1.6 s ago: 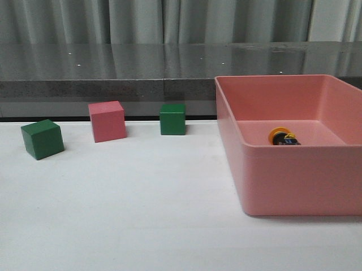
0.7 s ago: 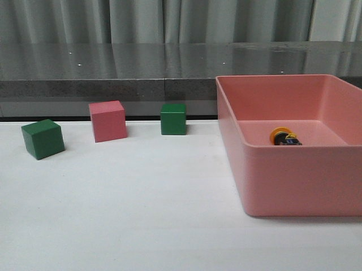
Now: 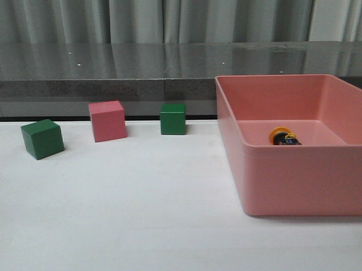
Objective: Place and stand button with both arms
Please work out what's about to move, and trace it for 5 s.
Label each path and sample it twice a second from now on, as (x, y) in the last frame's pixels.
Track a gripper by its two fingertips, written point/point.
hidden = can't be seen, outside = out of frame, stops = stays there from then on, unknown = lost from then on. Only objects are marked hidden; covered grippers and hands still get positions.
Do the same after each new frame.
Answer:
yellow-capped push button: (286, 140) (286, 140) (286, 140) (264, 115) (152, 73) (111, 158) (111, 168) (111, 174) stops
robot's right gripper: outside (286, 95)/(315, 96) (274, 146)/(306, 146) (273, 119)/(291, 119) (143, 89)/(153, 78) (120, 179)/(125, 164) (112, 189)/(123, 163) (112, 90)/(118, 82) outside outside outside

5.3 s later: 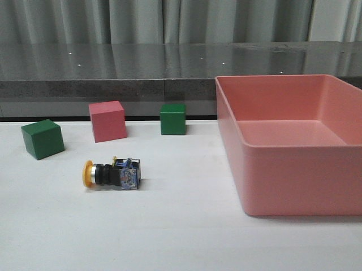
yellow-capped push button: (111, 174) (111, 174) (111, 174) (111, 174) (111, 174) (111, 174) (104, 157) (65, 63) (50, 103) (81, 140) (93, 148)
robot's left gripper: outside outside outside (31, 74)/(47, 86) (89, 123)/(92, 144) (108, 174)/(110, 197) (111, 176)/(112, 188) (53, 64)/(56, 75) (35, 88)/(30, 101) (82, 127)/(73, 140) (88, 140)/(79, 153)

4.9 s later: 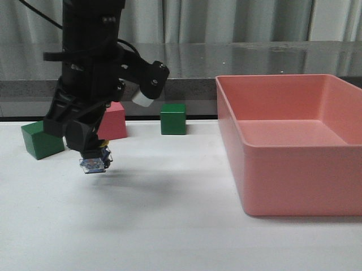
yellow-capped push button: (93, 146) (93, 153) (93, 159) stops
robot's left gripper: (88, 133)/(79, 146) (91, 143)/(80, 157) (95, 117)/(79, 141) (3, 17)/(3, 18) outside outside stops

